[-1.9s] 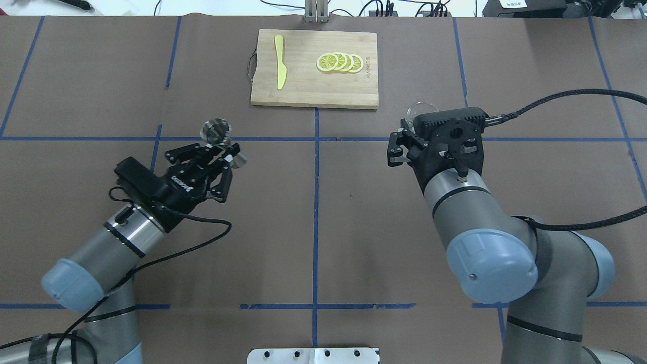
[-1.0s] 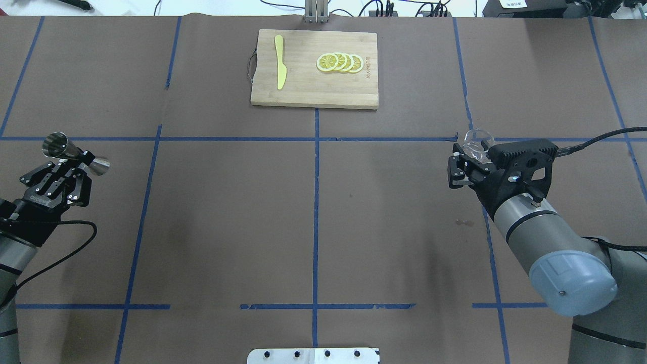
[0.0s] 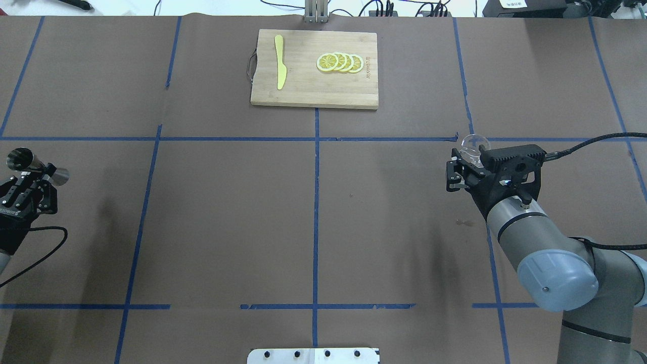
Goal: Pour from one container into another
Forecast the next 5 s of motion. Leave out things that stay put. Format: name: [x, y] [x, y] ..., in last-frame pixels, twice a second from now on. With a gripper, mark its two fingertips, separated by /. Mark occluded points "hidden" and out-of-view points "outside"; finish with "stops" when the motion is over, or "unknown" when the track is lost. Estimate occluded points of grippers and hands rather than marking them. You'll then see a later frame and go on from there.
steel jigger: [37, 167] [47, 182] [59, 195] [64, 201] stops
robot's left gripper: [44, 163]/[54, 165] [53, 179]/[62, 181] [65, 192]/[73, 194] [71, 198]/[79, 200] [72, 199]/[80, 202] [73, 201]/[81, 203] [74, 202]/[82, 204] [65, 202]/[88, 208] [53, 203]/[87, 213] [40, 202]/[75, 212] [40, 213]/[76, 224]

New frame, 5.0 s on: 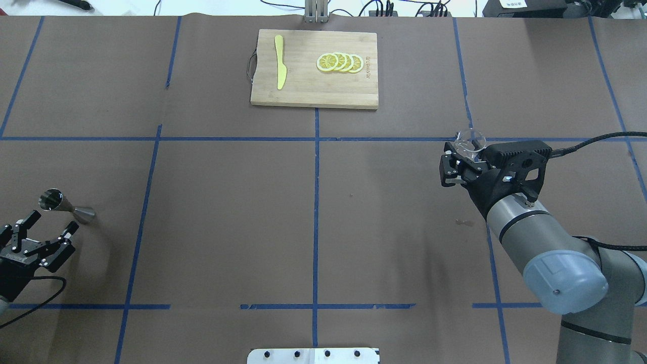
small clear glass beaker: [468, 146] [468, 145] [467, 144] [467, 144] [467, 145] [467, 145] [466, 145] [465, 148] [468, 158] [473, 172] [478, 186]
robot's left gripper: [40, 213]/[76, 224] [27, 231]/[62, 242] outside/[21, 234] outside outside outside outside outside outside outside outside
robot's right gripper: [447, 144]/[471, 142] [447, 144]/[471, 141] [446, 143]/[470, 141] [446, 143]/[470, 141] [446, 143]/[469, 141] [445, 144]/[469, 142] [444, 144]/[467, 142] [443, 148]/[466, 147] [452, 154]/[474, 154] [454, 172]/[475, 173] [463, 181]/[483, 181]

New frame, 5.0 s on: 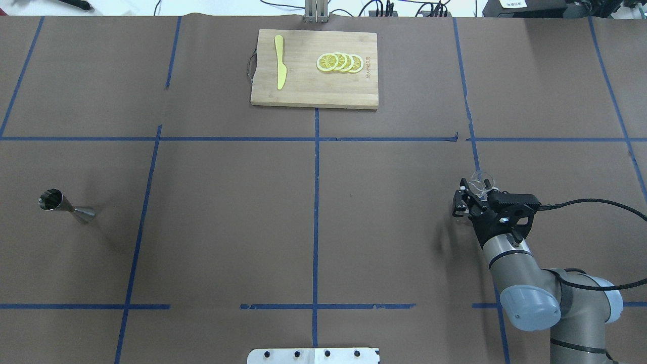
small clear glass beaker: [478, 186] [482, 195] [489, 200] [493, 205] [499, 205] [502, 207] stops
robot's right gripper: [463, 180]/[483, 181] [465, 190]/[485, 190] [473, 194]/[493, 194] [477, 197]/[496, 197] [481, 198]/[501, 198] [485, 199]/[505, 199] [488, 201]/[507, 201] [482, 203]/[507, 203] [481, 204]/[507, 204] [477, 206]/[514, 205] [491, 214]/[529, 212]

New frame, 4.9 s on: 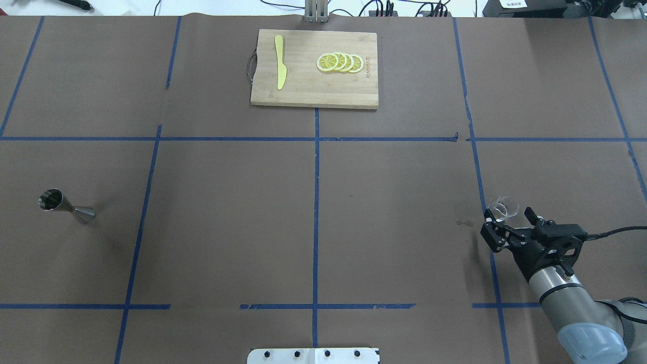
robot's right gripper: [487, 211]/[525, 209] [499, 219]/[537, 216] [507, 217]/[547, 214] [525, 191]/[568, 186] [559, 156]/[602, 149] [615, 119]/outside outside outside outside outside outside

